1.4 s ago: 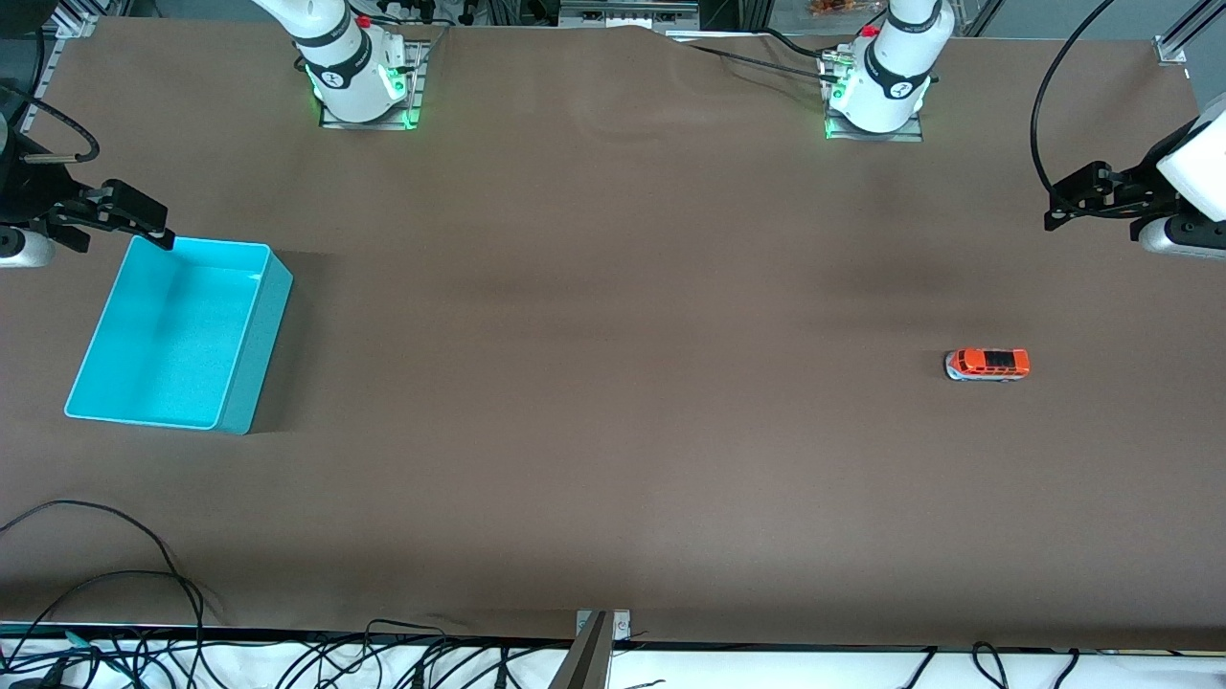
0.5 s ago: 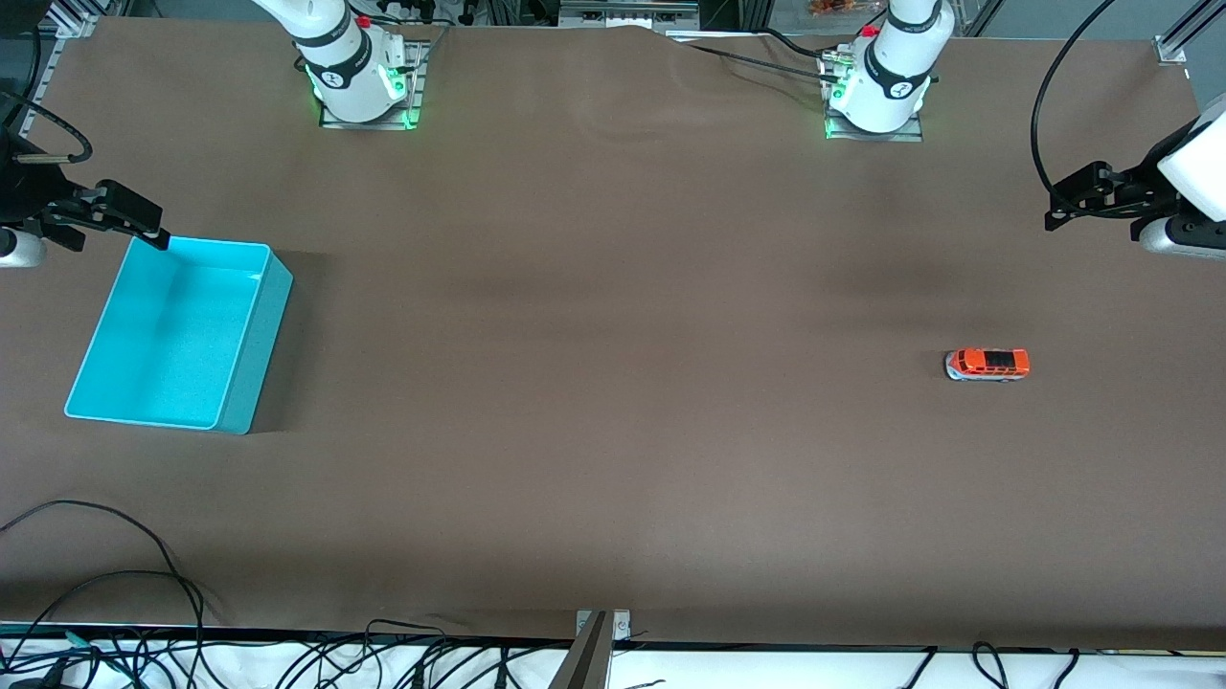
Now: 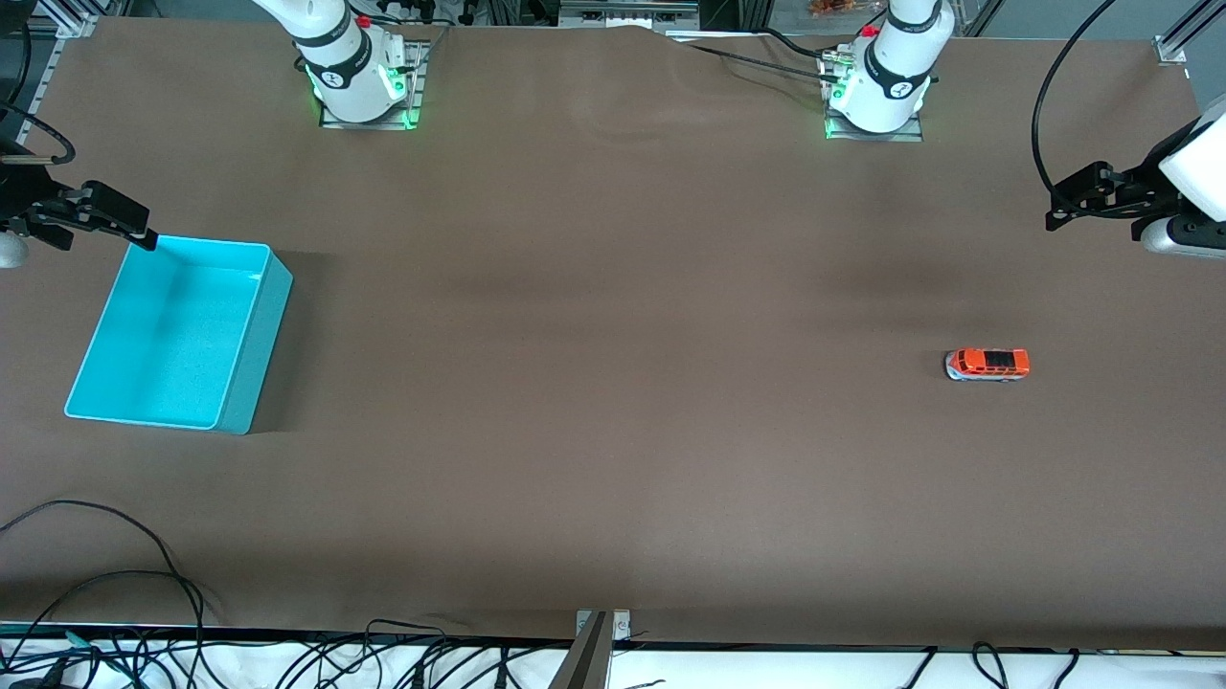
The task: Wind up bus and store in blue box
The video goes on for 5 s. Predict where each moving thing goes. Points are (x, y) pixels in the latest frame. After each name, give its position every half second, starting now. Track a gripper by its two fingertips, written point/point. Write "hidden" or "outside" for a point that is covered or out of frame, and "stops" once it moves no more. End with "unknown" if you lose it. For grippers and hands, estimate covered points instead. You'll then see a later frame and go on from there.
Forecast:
robot's left gripper: (1052, 222)/(1131, 232) (1052, 222)/(1131, 231) (1052, 222)/(1131, 231) (1052, 222)/(1131, 231) (1052, 222)/(1131, 231) (1052, 235)/(1128, 243) (1070, 279)/(1140, 309) (1068, 313)/(1116, 361) (1033, 331)/(1068, 380) (1005, 332)/(1026, 381) (991, 334)/(1002, 382)

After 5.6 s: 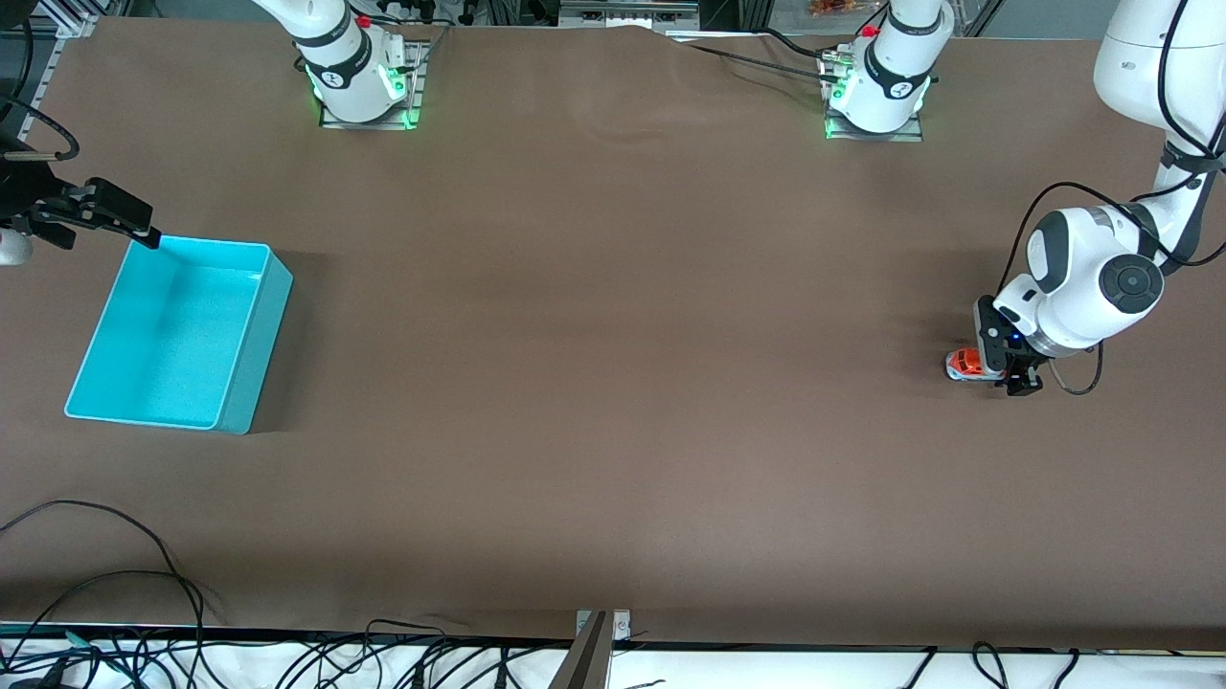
orange toy bus: (987, 364) (983, 364) (981, 364) (992, 364) (1019, 362) (1043, 360) (1067, 358) (1092, 356) (1096, 356) (1096, 356) (1045, 352)
robot's left gripper: (996, 340)/(1003, 385) (988, 353)/(991, 380) (987, 353)/(990, 380) (995, 352)/(1000, 379) (1029, 348)/(1036, 374) (1072, 344)/(1078, 371) (1087, 344)/(1092, 370) (1098, 344)/(1103, 370) (1103, 344)/(1108, 370) (1103, 344)/(1108, 371) (1104, 331)/(1112, 377)

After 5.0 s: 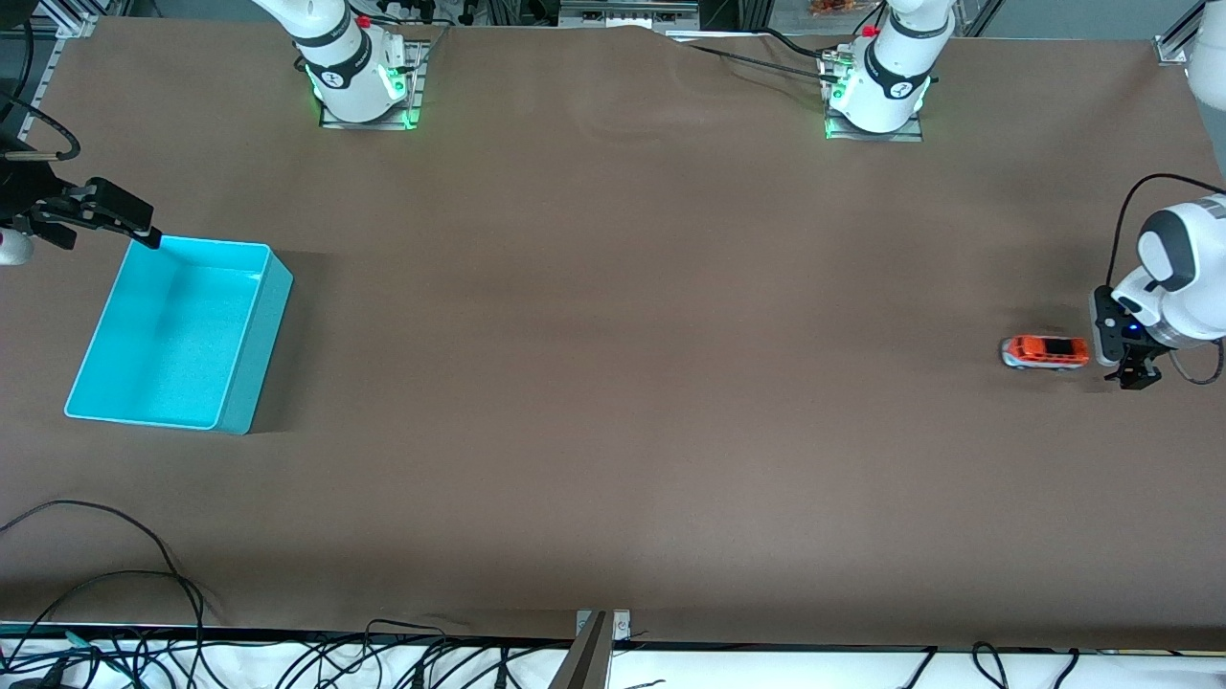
orange toy bus: (1044, 352) (894, 343) (679, 332) (465, 321) (320, 314) stops
robot's left gripper: (1104, 330)/(1112, 377) (1125, 316)/(1137, 367) (1165, 312)/(1192, 367) (1199, 298)/outside (1188, 279)/outside (1136, 279)/(1214, 305) (1051, 278)/(1127, 287) (1080, 275)/(1158, 280) (1041, 243)/(1119, 244) stops
robot's right gripper: (76, 241)/(154, 241) (78, 241)/(155, 240) (78, 241)/(155, 240) (78, 241)/(155, 240) (78, 241)/(155, 240) (78, 241)/(156, 240) (97, 242)/(175, 239) (100, 237)/(177, 233) (116, 245)/(190, 241) (195, 289)/(257, 286) (238, 301)/(295, 297)

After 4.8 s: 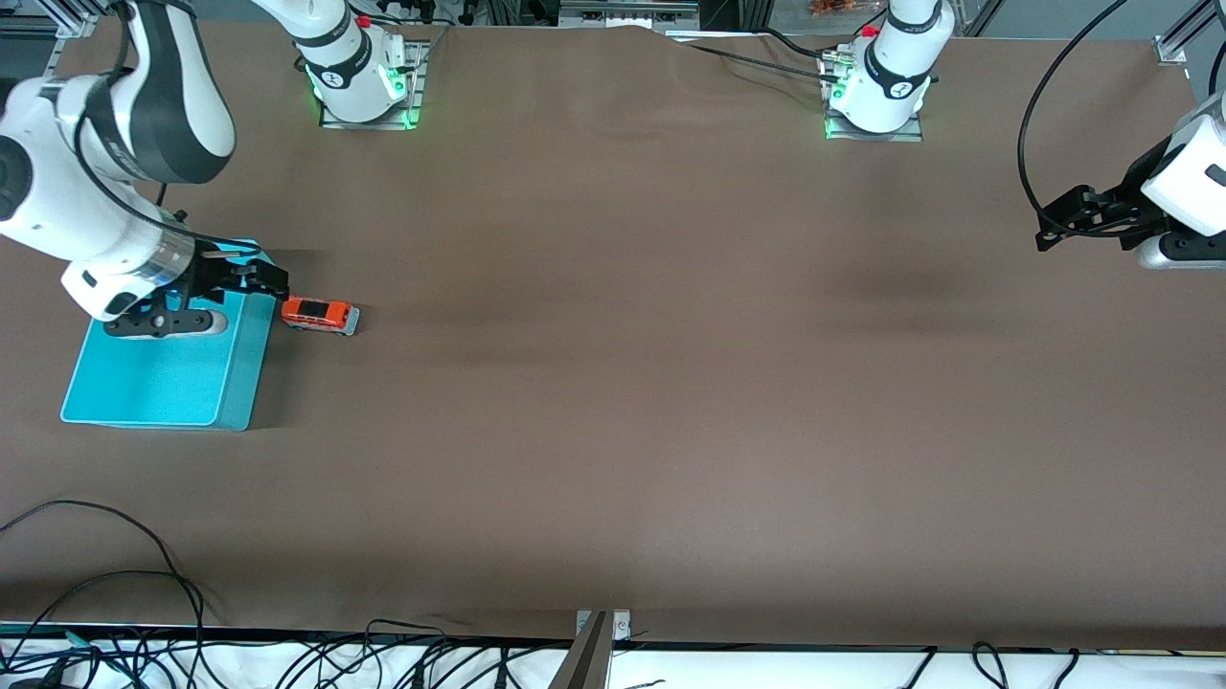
orange toy bus: (320, 314) (320, 314) (320, 314) (320, 314) (320, 314) (320, 314) (309, 304) (298, 295) (262, 294) (209, 298) (156, 302)
robot's right gripper: (223, 297)/(282, 294) (258, 306)/(312, 308) (283, 299)/(324, 324) (298, 289)/(323, 328) (315, 293)/(326, 336) (321, 302)/(330, 339) (320, 311)/(326, 336) (301, 290)/(314, 315) (263, 274)/(288, 287) (195, 281)/(227, 286) (149, 297)/(182, 299)

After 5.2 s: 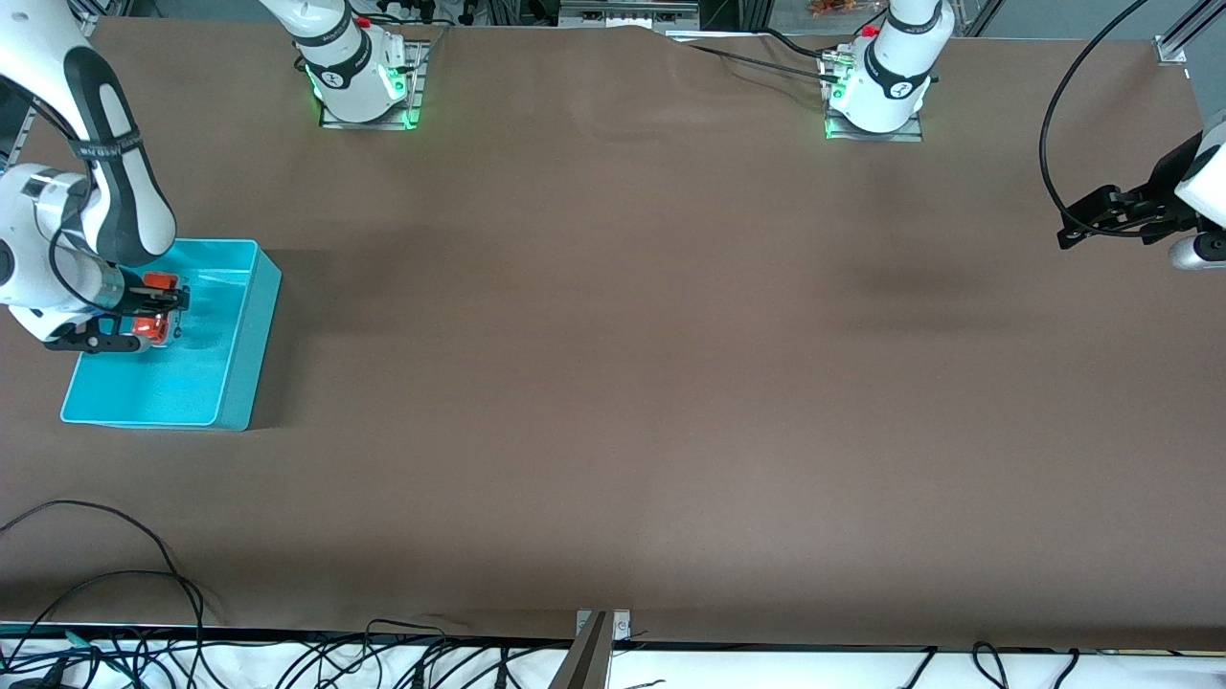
robot's right gripper: (151, 304)/(183, 305) (168, 313)/(198, 314) (162, 314)/(210, 315) (148, 307)/(202, 306) (133, 283)/(198, 277) (127, 240)/(192, 235) (149, 240)/(215, 236) (176, 287)/(241, 284) (188, 287)/(256, 284) (167, 282)/(237, 280) (168, 280)/(238, 278)

